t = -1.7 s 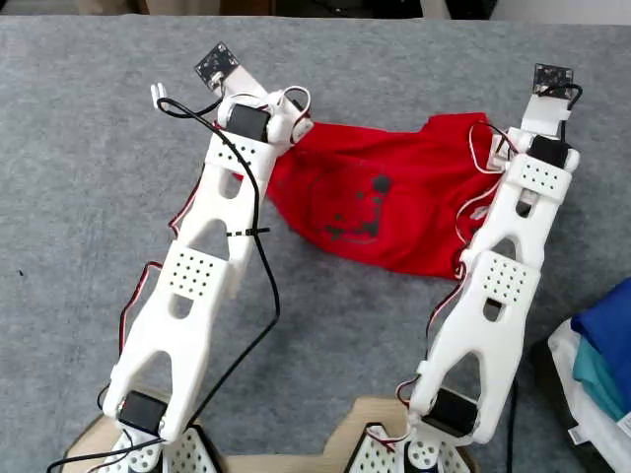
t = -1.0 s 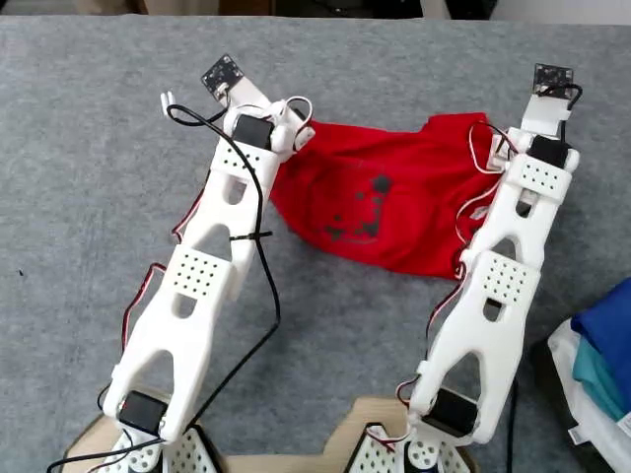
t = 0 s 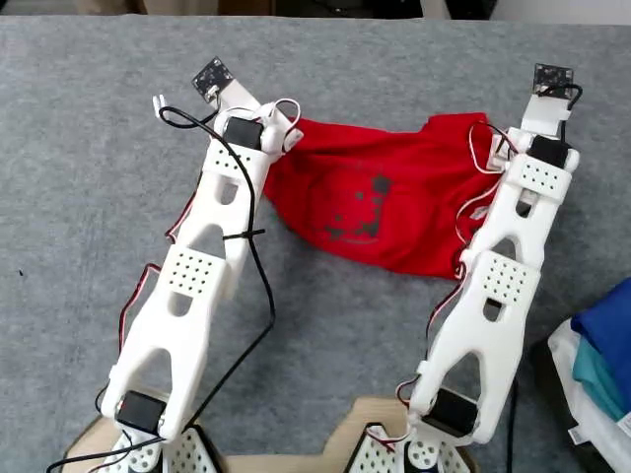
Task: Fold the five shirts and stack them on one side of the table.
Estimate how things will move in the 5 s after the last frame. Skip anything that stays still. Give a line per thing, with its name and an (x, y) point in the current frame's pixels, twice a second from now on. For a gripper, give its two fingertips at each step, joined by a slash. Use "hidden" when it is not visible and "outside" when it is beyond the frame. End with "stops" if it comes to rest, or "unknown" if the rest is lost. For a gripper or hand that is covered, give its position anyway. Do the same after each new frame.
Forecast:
red printed t-shirt: (389, 192) (389, 192) (387, 193) (384, 195) (382, 197) (378, 199) stops
left gripper: (264, 137)/(258, 142) (260, 133)/(254, 138) (251, 124)/(245, 129) (201, 115)/(193, 121) (194, 132)/(184, 138) (210, 143)/(199, 148) (212, 142)/(201, 147) (212, 144)/(201, 150) (212, 145)/(201, 151) (275, 119)/(246, 134) (273, 125)/(243, 145)
right gripper: (497, 151)/(505, 153) (497, 151)/(505, 153) (492, 155)/(504, 158) (478, 133)/(497, 137) (457, 122)/(481, 126) (429, 149)/(450, 149) (408, 143)/(431, 142) (417, 132)/(443, 132) (438, 142)/(460, 144) (453, 146)/(460, 147) (453, 146)/(460, 147)

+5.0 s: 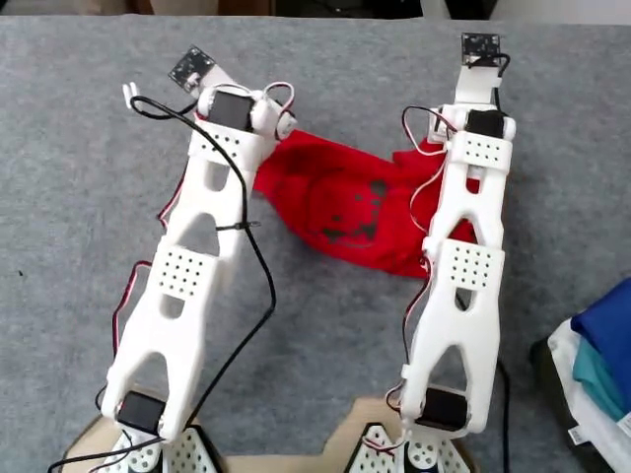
red printed t-shirt: (378, 200) (378, 200) (378, 200) (378, 200) (371, 192) (354, 185) (333, 181) (332, 202) (331, 223) (331, 237) (332, 246)
left gripper: (273, 125)/(243, 145) (264, 130)/(236, 152) (260, 133)/(239, 150) (258, 130)/(247, 139) (266, 102)/(259, 108) (258, 78)/(251, 84) (234, 66)/(227, 72) (218, 103)/(212, 108) (203, 139)/(196, 143) (196, 174)/(189, 178) (194, 208)/(186, 211)
right gripper: (453, 146)/(460, 147) (453, 146)/(460, 147) (453, 146)/(460, 147) (453, 146)/(460, 147) (454, 146)/(462, 147) (461, 140)/(469, 142) (471, 131)/(479, 133) (429, 201)/(441, 200) (387, 271)/(404, 268) (380, 275)/(401, 271) (398, 235)/(421, 231)

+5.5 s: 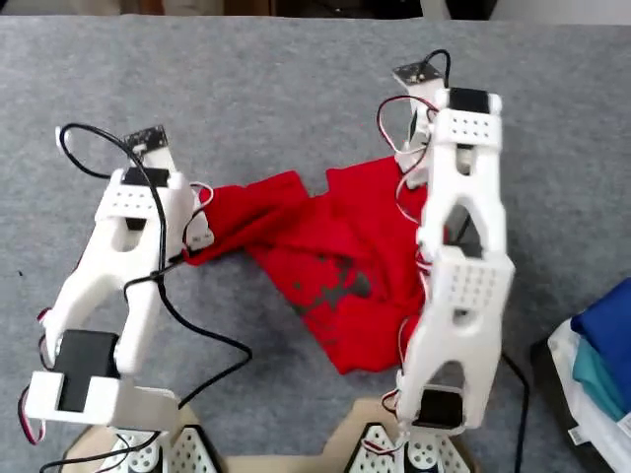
red printed t-shirt: (333, 254) (335, 248) (333, 249) (334, 254) (334, 261) (334, 264) (334, 264) (334, 264) (334, 262) (349, 245) (362, 181)
left gripper: (191, 241)/(183, 244) (193, 247)/(185, 250) (193, 250)/(185, 253) (193, 251)/(185, 253) (192, 252)/(184, 255) (191, 252)/(183, 255) (191, 252)/(183, 255) (191, 252)/(183, 255) (191, 252)/(183, 255) (194, 245)/(186, 248) (185, 137)/(177, 142)
right gripper: (415, 195)/(441, 191) (399, 172)/(422, 167) (395, 175)/(409, 171) (408, 198)/(417, 197) (435, 210)/(449, 210) (441, 193)/(465, 196) (416, 219)/(442, 222) (427, 222)/(438, 223) (434, 205)/(442, 205) (451, 136)/(458, 137) (508, 40)/(518, 42)

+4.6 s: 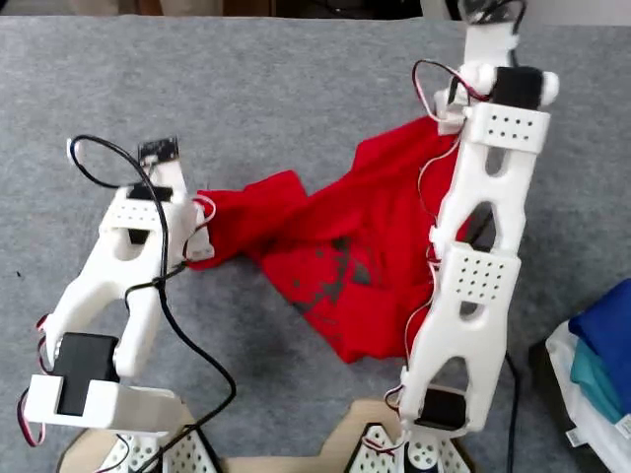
red printed t-shirt: (353, 241) (365, 166) (355, 155) (374, 287) (343, 241) (300, 195) (294, 189) (290, 203) (298, 234) (304, 253) (304, 259)
left gripper: (194, 243)/(186, 246) (182, 110)/(175, 116) (32, 117)/(29, 125) (6, 239)/(0, 244) (55, 169)/(45, 172) (104, 110)/(94, 114) (126, 96)/(119, 101) (124, 108)/(116, 113) (150, 157)/(142, 160) (171, 215)/(162, 217) (160, 268)/(151, 270)
right gripper: (455, 120)/(462, 121) (522, 20)/(531, 22) (610, 84)/(614, 91) (627, 190)/(629, 197) (564, 45)/(574, 48) (453, 2)/(463, 3) (431, 12)/(440, 12) (432, 48)/(441, 48) (425, 117)/(433, 114) (421, 195)/(429, 192) (429, 264)/(436, 260)

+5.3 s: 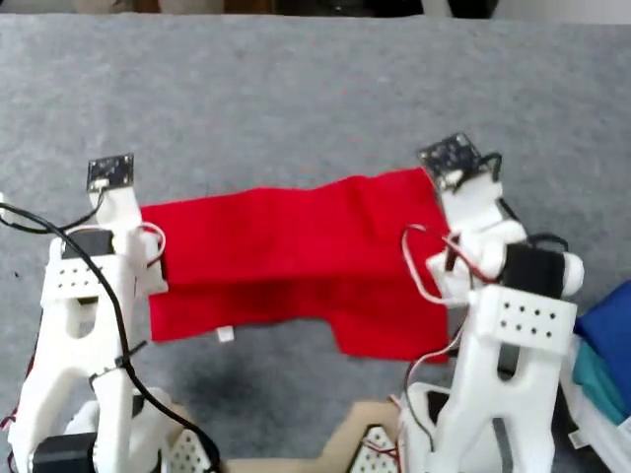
left gripper: (151, 276)/(142, 278) (156, 290)/(148, 292) (160, 300)/(151, 302) (165, 304)/(151, 306) (179, 296)/(149, 300) (171, 229)/(141, 245) (175, 245)/(156, 252) (156, 236)/(144, 242) (161, 216)/(149, 221) (151, 245)/(141, 250) (146, 264)/(136, 270)
right gripper: (442, 290)/(449, 286) (440, 300)/(447, 296) (440, 310)/(447, 305) (438, 318)/(451, 310) (434, 305)/(457, 289) (427, 227)/(450, 218) (417, 201)/(432, 198) (420, 198)/(432, 196) (422, 174)/(434, 172) (393, 217)/(405, 212) (369, 255)/(382, 249)

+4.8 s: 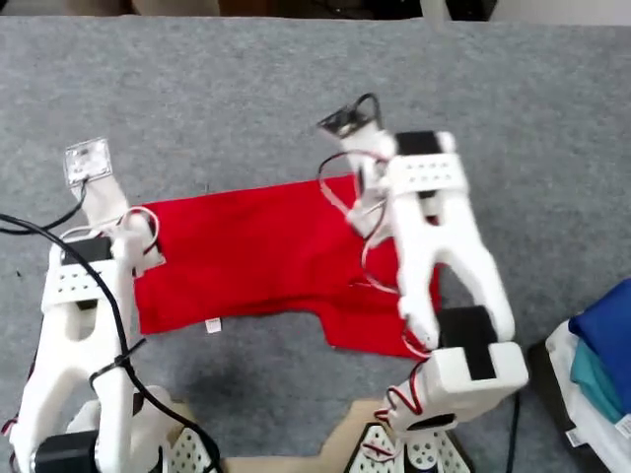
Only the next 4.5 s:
right gripper: (376, 242)/(387, 236) (360, 273)/(375, 267) (359, 317)/(377, 311) (354, 336)/(371, 328) (342, 312)/(365, 299) (337, 321)/(359, 308) (332, 330)/(354, 316) (328, 332)/(350, 318) (330, 331)/(346, 320) (336, 327)/(344, 321)

